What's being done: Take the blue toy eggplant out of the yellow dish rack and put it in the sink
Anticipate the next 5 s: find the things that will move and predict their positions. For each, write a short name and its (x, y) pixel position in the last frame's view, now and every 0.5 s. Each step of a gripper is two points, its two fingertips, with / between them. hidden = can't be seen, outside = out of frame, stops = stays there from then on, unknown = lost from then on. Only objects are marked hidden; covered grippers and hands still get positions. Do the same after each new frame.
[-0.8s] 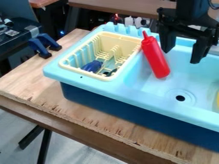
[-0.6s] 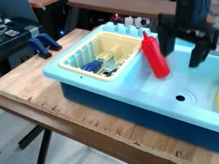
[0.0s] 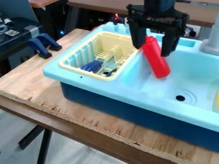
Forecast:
blue toy eggplant: (91, 67) (91, 67) (91, 67) (91, 67) (92, 68) (94, 68) (99, 64) (107, 49) (115, 35) (138, 54) (160, 74)
black robot gripper: (138, 48)/(165, 56) (100, 44)/(124, 51) (81, 44)/(102, 50) (77, 48)/(97, 55) (80, 60)/(101, 67) (83, 72)/(105, 79) (87, 67)/(108, 73) (97, 51)/(116, 57) (107, 35)/(125, 41) (130, 54)/(147, 60) (153, 74)/(169, 80)

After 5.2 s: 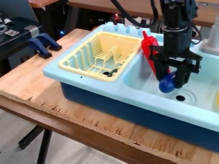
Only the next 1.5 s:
blue toy eggplant: (169, 82) (177, 84) (183, 89) (184, 90)
black robot gripper: (162, 82)/(178, 87) (169, 84)/(185, 90) (173, 89)/(193, 97) (170, 83)/(193, 92)

